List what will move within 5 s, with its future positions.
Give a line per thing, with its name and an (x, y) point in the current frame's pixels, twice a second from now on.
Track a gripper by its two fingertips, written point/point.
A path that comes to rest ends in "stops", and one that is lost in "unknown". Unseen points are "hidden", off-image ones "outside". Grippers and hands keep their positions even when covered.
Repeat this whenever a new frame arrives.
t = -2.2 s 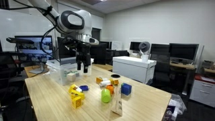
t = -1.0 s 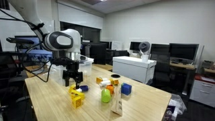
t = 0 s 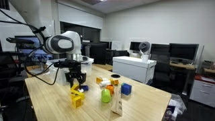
yellow and white toy block: (77, 88) (76, 75) (75, 62) (75, 53) hidden hidden hidden hidden hidden hidden hidden
flat blue toy block: (84, 88) (84, 88) (84, 87) (84, 87) (84, 87) (84, 87) (84, 87) (84, 87) (84, 87) (85, 87) (87, 75)
gripper: (81, 89)/(72, 88) (84, 79)/(78, 78) (82, 61)/(77, 60) (74, 51)/(70, 50) (81, 55)/(71, 54) (82, 76)/(72, 75) (83, 86)/(72, 84) (86, 88)/(76, 87) (88, 88)/(78, 87) (88, 89)/(80, 88) (90, 79)/(83, 78)

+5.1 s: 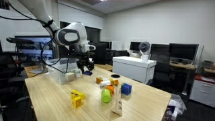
flat blue toy block: (88, 73) (75, 51) (68, 69) (67, 72) hidden hidden hidden hidden hidden hidden (67, 72)
long yellow toy block: (78, 95) (78, 95) (78, 95) (78, 95) (78, 95) (78, 95) (78, 94) (81, 94) (85, 93) (89, 91) (90, 90)
gripper: (90, 75)/(84, 74) (79, 51)/(73, 50) (78, 51)/(69, 51) (86, 62)/(76, 63) (78, 79)/(66, 78) (78, 89)/(65, 88) (81, 93)/(67, 94) (86, 92)/(73, 94) (86, 93)/(79, 94) (88, 82)/(86, 82) (94, 84)/(85, 85)

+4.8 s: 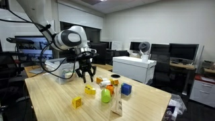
long yellow toy block: (90, 90) (90, 90) (89, 89) (89, 89) (90, 82) (88, 62) (79, 50) (72, 64) (70, 72) hidden hidden
gripper: (92, 81)/(86, 82) (96, 86)/(83, 89) (95, 89)/(81, 92) (95, 90)/(84, 94) (92, 86)/(86, 87) (92, 61)/(87, 61) (78, 50)/(73, 50) (74, 49)/(66, 49) (85, 52)/(73, 52) (83, 71)/(71, 71) (62, 94)/(56, 90)

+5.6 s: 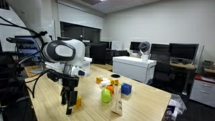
square yellow toy block: (77, 102) (78, 101) (80, 98) (81, 83) (75, 51) (64, 43) hidden hidden hidden hidden hidden
gripper: (68, 114)/(63, 107) (80, 109)/(73, 104) (85, 106)/(81, 104) (86, 90)/(83, 88) (82, 52)/(80, 51) (67, 46)/(62, 45) (90, 54)/(82, 55) (103, 75)/(91, 78) (105, 89)/(92, 93) (110, 94)/(97, 98) (114, 93)/(101, 96)

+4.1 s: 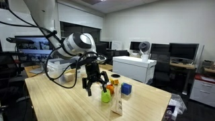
green plastic cup: (106, 96) (106, 96) (104, 89) (98, 73) (93, 57) hidden hidden hidden hidden hidden hidden
gripper: (105, 93)/(91, 96) (113, 93)/(100, 97) (113, 94)/(101, 97) (108, 95)/(101, 96) (104, 62)/(99, 62) (79, 46)/(74, 45) (79, 47)/(70, 46) (103, 61)/(91, 63) (113, 80)/(100, 85) (115, 85)/(102, 91) (116, 85)/(106, 90)

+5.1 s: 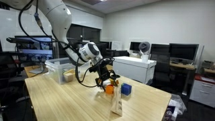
orange toy block: (110, 89) (110, 89) (110, 81) (106, 89) (106, 89) (106, 89) (106, 89) (106, 89) (106, 89) (97, 76) (86, 60)
gripper: (116, 85)/(106, 91) (114, 87)/(107, 90) (113, 68)/(108, 69) (101, 44)/(96, 45) (108, 63)/(100, 64) (106, 84)/(97, 84) (107, 87)/(98, 87) (111, 88)/(101, 88) (109, 90)/(102, 90) (110, 79)/(105, 79) (96, 52)/(92, 53)

